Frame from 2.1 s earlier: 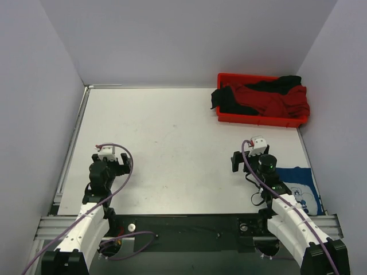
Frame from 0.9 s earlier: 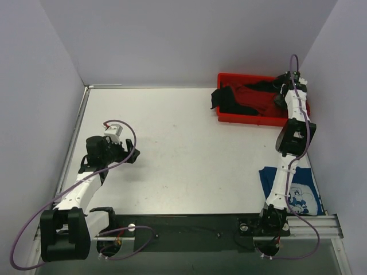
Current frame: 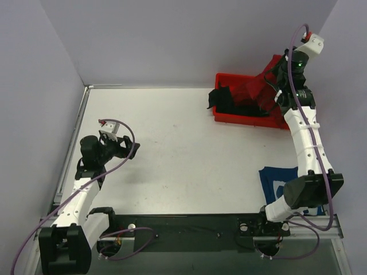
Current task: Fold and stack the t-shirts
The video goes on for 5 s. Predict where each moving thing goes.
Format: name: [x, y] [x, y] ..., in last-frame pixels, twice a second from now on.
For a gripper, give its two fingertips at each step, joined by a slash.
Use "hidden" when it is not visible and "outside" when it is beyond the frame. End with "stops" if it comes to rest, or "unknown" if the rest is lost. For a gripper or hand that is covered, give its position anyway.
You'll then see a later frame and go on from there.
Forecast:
red t-shirt: [263, 89] [230, 100] [190, 132] [185, 130] [184, 135] [184, 135] [178, 137] [151, 144] [164, 158] [172, 166] [172, 166]
robot's left gripper: [123, 139]/[139, 144] [118, 136]/[136, 141] [92, 122]/[114, 125] [92, 123]/[114, 127] [90, 130]/[112, 131] [88, 137]/[110, 137] [90, 138]/[111, 138] [84, 138]/[107, 136] [96, 129]/[116, 134] [120, 162]/[129, 174] [120, 168]/[129, 180]
robot's right gripper: [281, 60]/[281, 60] [260, 18]/[260, 18] [192, 41]/[192, 41] [192, 72]/[208, 72] [167, 156]/[179, 144] [161, 143]/[172, 133] [157, 141]/[157, 141] [138, 106]/[138, 106] [215, 134]/[216, 135] [225, 152]/[238, 153] [199, 195]/[209, 186]

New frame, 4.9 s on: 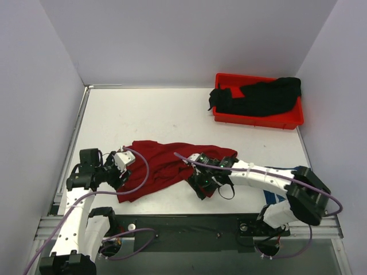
red t-shirt: [172, 166] [169, 166] [170, 160] [181, 161] [182, 162] [182, 162] [183, 158] [192, 116] [192, 115] [151, 80] [133, 59]
robot's left gripper: [120, 168]/[129, 179] [119, 171]/[128, 184] [130, 172]/[135, 188] [140, 178]/[141, 194] [144, 189]/[143, 201] [146, 187]/[145, 195] [142, 181]/[142, 181] [90, 84]/[90, 84] [67, 71]/[67, 71] [65, 43]/[65, 43] outside
robot's right gripper: [200, 196]/[210, 187] [206, 189]/[206, 189] [216, 133]/[216, 133] [229, 124]/[229, 124] [230, 127]/[230, 127] [231, 128]/[231, 128] [237, 125]/[237, 125] [277, 85]/[277, 85] [284, 76]/[284, 76] [225, 28]/[225, 28] [236, 4]/[236, 4]

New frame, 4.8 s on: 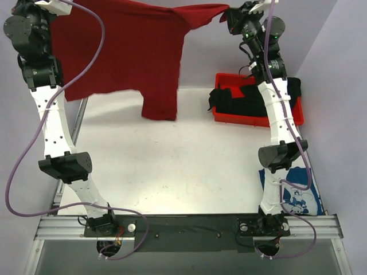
red t-shirt: [122, 53] [155, 71] [157, 104] [159, 137] [160, 151] [159, 149] [159, 148] [159, 148] [159, 148] [161, 152] [165, 158]
robot's left gripper: outside [64, 46]/[64, 46] [94, 153]/[94, 153] [94, 181]/[94, 181] [97, 161]/[97, 161] [92, 159]/[92, 159] [91, 159]/[92, 160] [91, 143]/[99, 152] [104, 173]/[108, 187] [106, 186]/[106, 186] [105, 186]/[105, 203]
robot's right gripper: [228, 7]/[228, 7] [221, 74]/[221, 74] [208, 187]/[208, 187] [213, 189]/[213, 189] [207, 150]/[207, 150] [207, 142]/[207, 142] [206, 137]/[206, 137] [213, 136]/[229, 131] [222, 173]/[233, 175] [231, 177]/[231, 177] [238, 181]/[248, 186]

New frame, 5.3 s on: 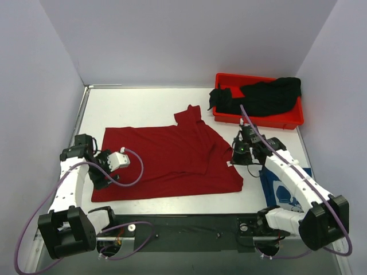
red t-shirt: [167, 161] [167, 161] [167, 161] [167, 161] [167, 161] [167, 161] [167, 161] [167, 161] [165, 163] [164, 167] [165, 171]
robot's left gripper: [102, 170]/[108, 187] [104, 156]/[115, 170] [102, 155]/[114, 170] [100, 154]/[113, 168] [97, 133]/[111, 137] [95, 117]/[109, 119] [100, 127]/[113, 129] [111, 132]/[111, 132] [102, 123]/[102, 123] [102, 153]/[102, 153] [101, 161]/[102, 164]
robot's right gripper: [231, 163]/[231, 163] [212, 163]/[212, 163] [192, 155]/[192, 155] [185, 138]/[185, 138] [197, 103]/[203, 103] [200, 111]/[205, 112] [197, 115]/[197, 115] [197, 115]/[197, 115] [207, 119]/[207, 119] [223, 157]/[223, 157] [224, 169]/[224, 169]

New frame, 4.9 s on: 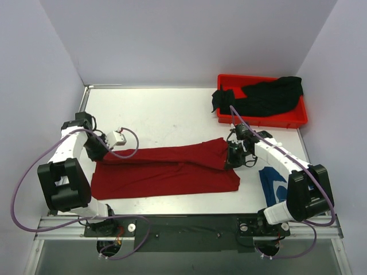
robot's left gripper: [101, 160]/[102, 161] [104, 161]/[104, 175] [110, 170]/[111, 179] [107, 172]/[107, 172] [103, 159]/[103, 159] [102, 164]/[105, 172] [102, 153]/[104, 167] [161, 149]/[161, 149] [178, 164]/[178, 164] [176, 174]/[176, 176] [181, 160]/[182, 167]
robot's right gripper: [224, 168]/[224, 168] [223, 170]/[223, 170] [223, 168]/[223, 168] [223, 166]/[223, 166] [221, 163]/[221, 163] [219, 185]/[219, 185] [217, 170]/[221, 170] [214, 152]/[214, 152] [220, 161]/[220, 161] [218, 152]/[218, 152] [221, 149]/[222, 149]

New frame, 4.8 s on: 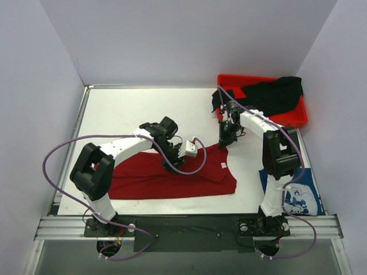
robot's left gripper: [178, 167]/[178, 174] [188, 156]/[191, 162] [192, 155]/[193, 158] [190, 153]/[194, 159] [192, 159]/[192, 159] [187, 155]/[187, 155] [183, 155]/[187, 161] [189, 155]/[190, 158] [184, 168]/[186, 172] [139, 141]/[141, 142] [105, 162]/[108, 164]
robot's right gripper: [218, 147]/[218, 147] [225, 169]/[230, 171] [220, 173]/[223, 175] [221, 175]/[221, 175] [222, 174]/[222, 174] [220, 166]/[220, 166] [224, 166]/[229, 167] [214, 166]/[214, 166] [223, 177]/[223, 177] [231, 182]/[231, 182] [226, 171]/[226, 171]

